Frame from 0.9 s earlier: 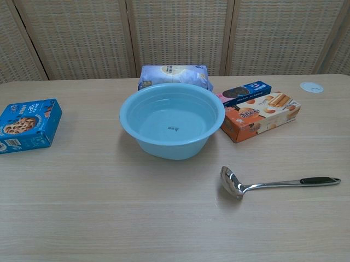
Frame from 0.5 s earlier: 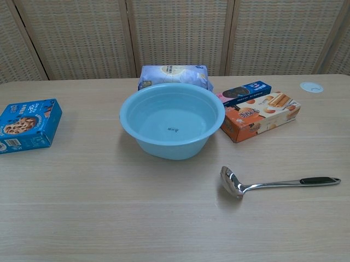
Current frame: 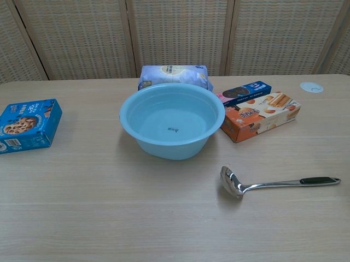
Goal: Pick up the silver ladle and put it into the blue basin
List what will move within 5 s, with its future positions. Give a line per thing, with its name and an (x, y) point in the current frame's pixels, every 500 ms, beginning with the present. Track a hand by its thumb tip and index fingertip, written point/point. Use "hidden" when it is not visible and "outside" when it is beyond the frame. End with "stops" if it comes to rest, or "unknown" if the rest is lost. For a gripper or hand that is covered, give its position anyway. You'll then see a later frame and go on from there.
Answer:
silver ladle with black handle: (275, 185) (275, 185) (275, 185) (275, 185) (274, 184) (274, 184) (274, 182) (276, 170) (261, 117) (228, 86) (207, 87)
right robot hand: outside (319, 174)/(308, 157) (306, 182)/(298, 168) (306, 186)/(299, 172) (305, 185)/(301, 176) (305, 184)/(303, 177) (309, 178)/(307, 171) (318, 162)/(314, 153) (303, 104)/(298, 97) (263, 69)/(259, 63) (238, 63)/(234, 57)

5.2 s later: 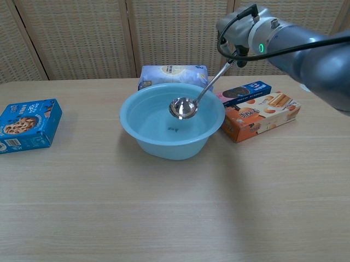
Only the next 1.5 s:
silver ladle with black handle: (203, 92) (202, 95) (197, 109) (192, 103)
right robot hand: (234, 63)/(231, 57) (229, 69)/(225, 63) (224, 86)/(220, 80) (224, 78)/(221, 71)

